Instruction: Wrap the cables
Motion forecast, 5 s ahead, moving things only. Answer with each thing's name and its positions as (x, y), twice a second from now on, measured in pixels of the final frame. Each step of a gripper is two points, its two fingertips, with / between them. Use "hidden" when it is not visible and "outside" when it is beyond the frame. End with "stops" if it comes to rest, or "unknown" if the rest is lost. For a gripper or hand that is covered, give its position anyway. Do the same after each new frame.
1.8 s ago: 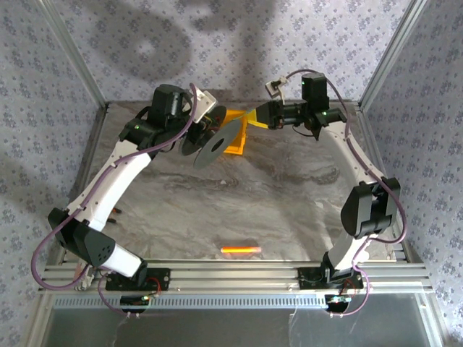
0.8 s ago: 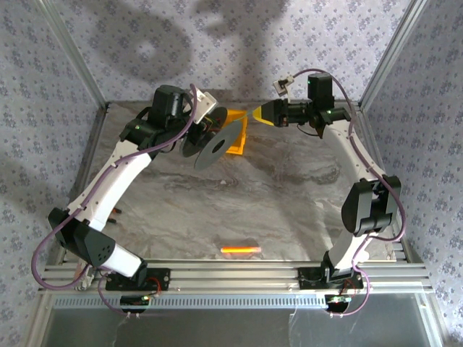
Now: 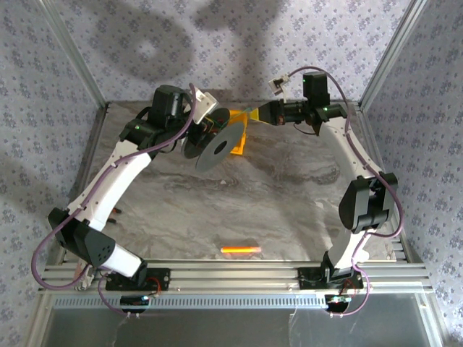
dark grey spool: (213, 140) (219, 139) (211, 113) (201, 104) (193, 103) (208, 123) (223, 148) stops
thin green cable: (230, 121) (237, 124) (229, 127) (209, 124) (198, 122) (218, 126) (239, 133) stops
robot's left gripper: (209, 121)/(210, 122) (212, 120)/(213, 120) (193, 94)/(194, 94) (184, 97)/(185, 96) (175, 97)/(176, 96) (205, 112)/(206, 112) (215, 128)/(215, 128) stops
robot's right gripper: (251, 116)/(251, 116) (261, 119)/(261, 119) (245, 142)/(245, 142) (222, 146)/(222, 146) (206, 157)/(206, 157) (249, 128)/(263, 124) (253, 124)/(260, 125) (254, 127)/(255, 127) (257, 129)/(260, 130) stops

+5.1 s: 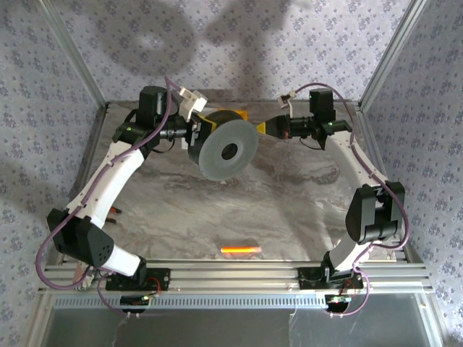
dark grey spool: (224, 145) (222, 142) (213, 121) (201, 98) (198, 101) (205, 113) (215, 126) (223, 137) (223, 137) (223, 137) (222, 132)
thin green cable: (237, 134) (236, 133) (230, 128) (208, 120) (203, 120) (212, 122) (225, 124) (235, 126) stops
robot's left gripper: (215, 125)/(215, 126) (211, 120)/(212, 121) (195, 103)/(196, 103) (180, 90)/(181, 90) (175, 96)/(176, 95) (202, 111)/(203, 111) (210, 116)/(211, 117) stops
robot's right gripper: (258, 129)/(258, 129) (260, 134)/(260, 134) (252, 145)/(252, 145) (221, 154)/(222, 154) (214, 152)/(216, 151) (251, 120)/(262, 114) (253, 113)/(260, 114) (253, 111)/(255, 111) (253, 111)/(253, 111) (253, 113)/(253, 113) (258, 117)/(258, 117)

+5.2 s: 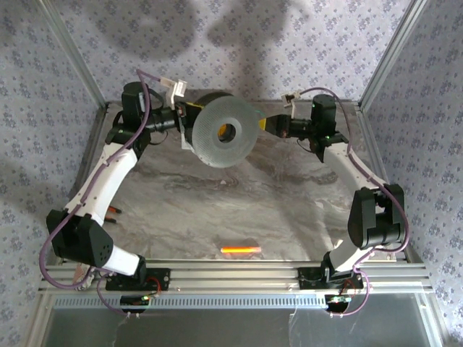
dark grey spool: (222, 129) (218, 116) (223, 129) (223, 130) (223, 132) (224, 129) (224, 117) (224, 105) (216, 103) (211, 96) (204, 96)
thin green cable: (236, 123) (231, 109) (234, 122) (234, 123) (234, 125) (233, 125) (229, 119) (226, 114) (217, 113) (213, 106) hidden
robot's left gripper: (207, 110)/(208, 110) (201, 98)/(201, 99) (207, 109)/(208, 110) (208, 110)/(209, 111) (209, 112)/(209, 112) (210, 110)/(210, 111) (203, 92)/(204, 92) (201, 99)/(202, 98) (196, 103)/(197, 102) (192, 96)/(192, 95) (188, 97)/(189, 96)
robot's right gripper: (258, 124)/(258, 124) (256, 132)/(259, 134) (262, 109)/(266, 109) (258, 111)/(259, 111) (258, 112)/(258, 112) (259, 117)/(259, 117) (244, 134)/(244, 134) (232, 132)/(232, 132) (221, 126)/(221, 126) (214, 115)/(214, 115) (204, 127)/(208, 125)

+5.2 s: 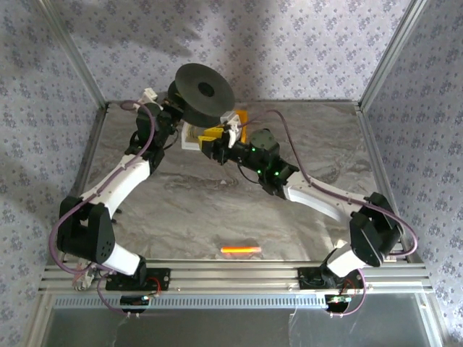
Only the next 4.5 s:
dark grey spool: (201, 96) (206, 106) (228, 127) (229, 134) (229, 151) (228, 170) (227, 184) stops
robot's left gripper: (180, 98)/(181, 97) (173, 97)/(174, 96) (213, 112)/(214, 112) (203, 117)/(212, 115) (147, 115)/(170, 110) (147, 150)/(174, 147) (145, 154)/(172, 152) (134, 158)/(162, 156) (129, 173)/(154, 170) (125, 170)/(150, 166)
robot's right gripper: (199, 138)/(205, 133) (236, 138)/(249, 130) (243, 127)/(251, 129) (245, 131)/(245, 131) (251, 165)/(251, 165) (241, 176)/(242, 176) (239, 175)/(252, 182) (289, 153)/(315, 146) (304, 173)/(329, 172) (308, 165)/(332, 165)

